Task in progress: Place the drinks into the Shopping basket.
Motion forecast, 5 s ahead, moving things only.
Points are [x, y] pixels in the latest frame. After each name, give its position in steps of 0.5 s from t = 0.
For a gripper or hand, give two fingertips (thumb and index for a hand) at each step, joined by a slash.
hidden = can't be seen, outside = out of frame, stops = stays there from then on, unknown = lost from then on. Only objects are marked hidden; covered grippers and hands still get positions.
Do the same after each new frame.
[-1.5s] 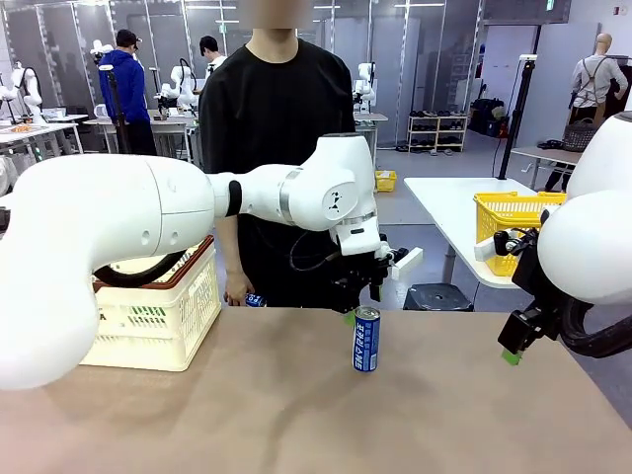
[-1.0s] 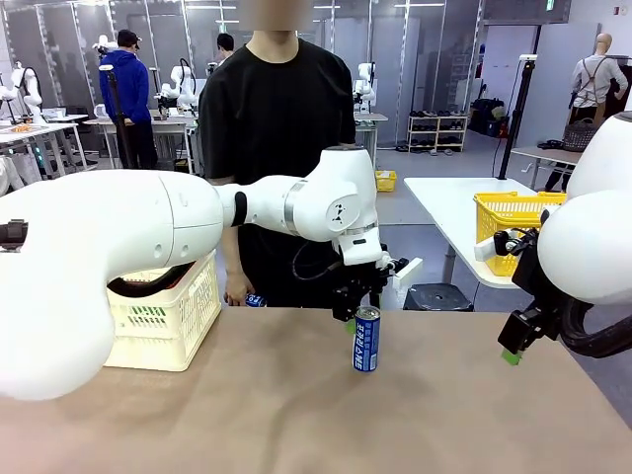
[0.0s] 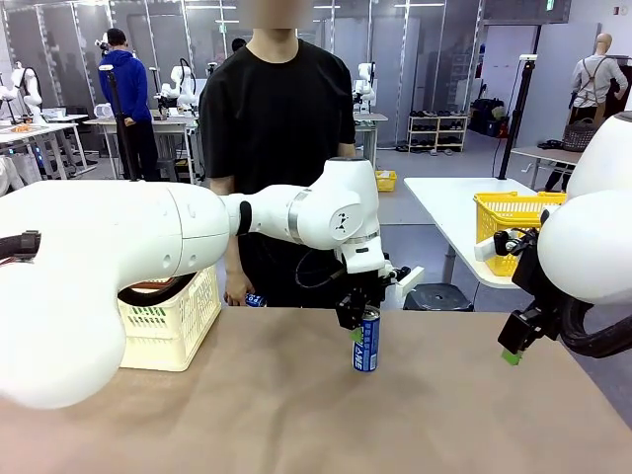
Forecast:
blue drink can: [366, 339] [350, 310] [334, 282] [318, 254] [249, 226] [186, 238] [176, 241] [167, 240] [154, 239] [157, 252] [160, 274]
robot's left gripper: [360, 333]/[372, 321] [362, 333]/[370, 325] [356, 309]/[371, 296] [314, 251]/[328, 238] [244, 222]/[257, 209] [177, 236]/[187, 220] [168, 240]/[177, 223] [167, 241]/[176, 225] [137, 232]/[143, 218] [148, 247]/[155, 235] [154, 271]/[164, 259]

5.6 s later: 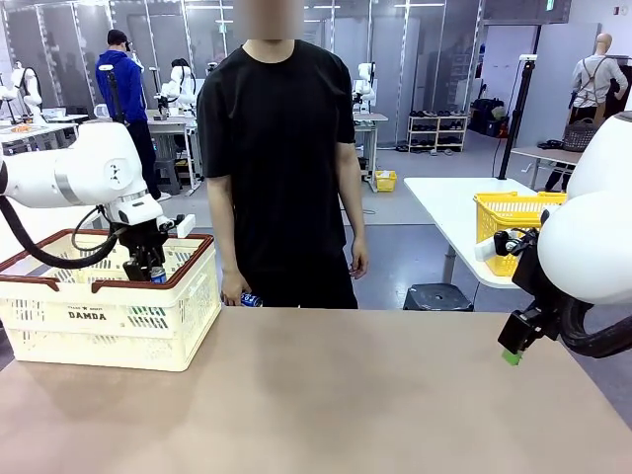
blue drink can: [159, 299] [153, 316] [151, 323] stops
blue drink can: [242, 300] [241, 300] [241, 300] [241, 300] [242, 301] [251, 301] [274, 298] [301, 294] [310, 314] [314, 341] [315, 354]
hand on the left: [250, 292]/[239, 308] [249, 292]/[238, 308] [249, 292]/[238, 308] [249, 292]/[238, 308] [250, 293]/[239, 309] [259, 293]/[247, 308] [279, 290]/[270, 307] [304, 285]/[298, 305] [316, 304]/[305, 324] [324, 330]/[308, 349] [327, 334]/[310, 349]
hand on the right: [352, 271]/[354, 277] [351, 271]/[354, 278] [350, 272]/[354, 278] [350, 272]/[354, 278] [350, 270]/[354, 277] [357, 269]/[361, 276] [374, 271]/[379, 278] [394, 274]/[400, 282] [393, 273]/[398, 280] [387, 270]/[391, 278] [388, 270]/[392, 276]
robot's left gripper: [151, 296]/[160, 284] [142, 311]/[153, 299] [139, 314]/[151, 300] [135, 313]/[152, 294] [134, 307]/[152, 288] [134, 309]/[152, 289] [134, 309]/[152, 289] [122, 286]/[140, 265] [93, 245]/[112, 221] [53, 283]/[84, 256] [48, 354]/[87, 318]

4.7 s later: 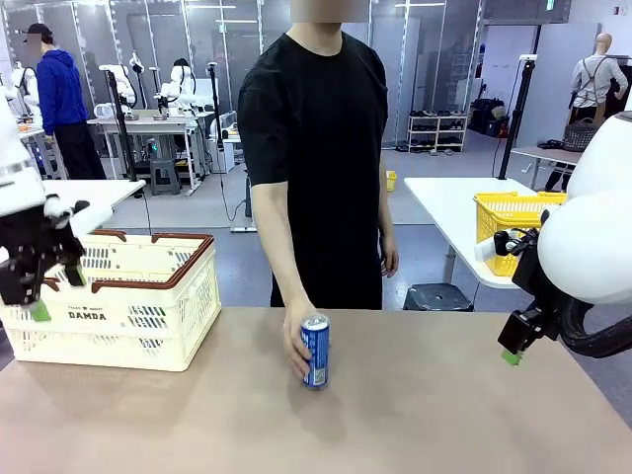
blue drink can: [315, 352] [314, 356] [314, 360] stops
hand on the left: [328, 341]/[309, 358] [326, 330]/[311, 343] [324, 318]/[313, 328] [322, 307]/[315, 312] [301, 304]/[294, 308] [267, 300]/[261, 305] [245, 299]/[239, 304] [238, 299]/[232, 304] outside outside outside
hand on the right: [384, 270]/[388, 276] [390, 270]/[395, 276] [396, 270]/[403, 276] [402, 271]/[410, 276] [399, 278]/[405, 285] [378, 281]/[383, 288] [356, 278]/[360, 286] [341, 273]/[345, 281] stops
robot's left gripper: [46, 318]/[81, 285] [49, 356]/[87, 320] [49, 354]/[87, 318] [108, 324]/[142, 288] [235, 301]/[263, 271] [273, 313]/[302, 285] [275, 315]/[304, 287] [283, 328]/[312, 300] [299, 351]/[327, 326] [301, 362]/[327, 339] [310, 365]/[327, 348]

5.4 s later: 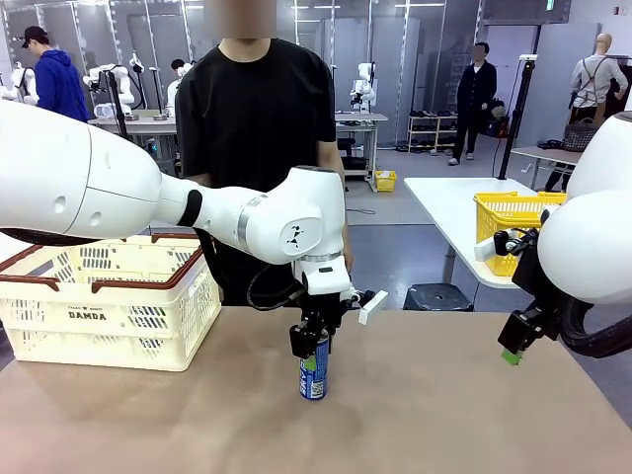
blue drink can: [313, 364] [302, 337] [291, 310] [263, 273] [206, 243] [148, 212] [151, 216] [142, 214] [115, 214] [78, 234] [86, 246]
hand on the right: [341, 273]/[344, 280] [337, 272]/[340, 280] [334, 272]/[337, 280] [332, 272]/[335, 280] stops
robot's left gripper: [314, 362]/[324, 351] [315, 361]/[324, 352] [304, 335]/[319, 320] [266, 269]/[280, 254] [200, 216]/[211, 201] [152, 213]/[157, 198] [154, 215]/[159, 200] [152, 212]/[156, 198] [119, 213]/[121, 201] [83, 231]/[86, 221] [89, 249]/[93, 237]

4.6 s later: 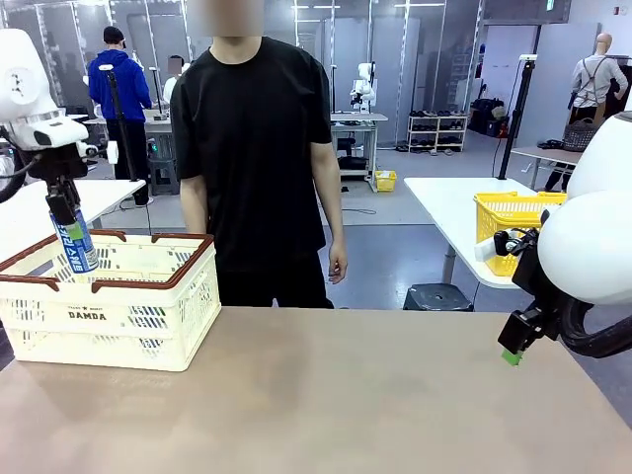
blue drink can: [75, 238] [89, 249] [95, 253] [101, 266] [112, 284] [122, 300] [125, 310] [126, 314] [126, 316] stops
robot's left gripper: [80, 235]/[84, 225] [91, 250]/[96, 238] [95, 254]/[101, 241] [100, 263]/[108, 250] [109, 282]/[118, 269] [120, 294]/[131, 282] [124, 304]/[135, 292] [124, 305]/[135, 292] [122, 306]/[136, 291] [115, 305]/[134, 285] [115, 285]/[132, 264]

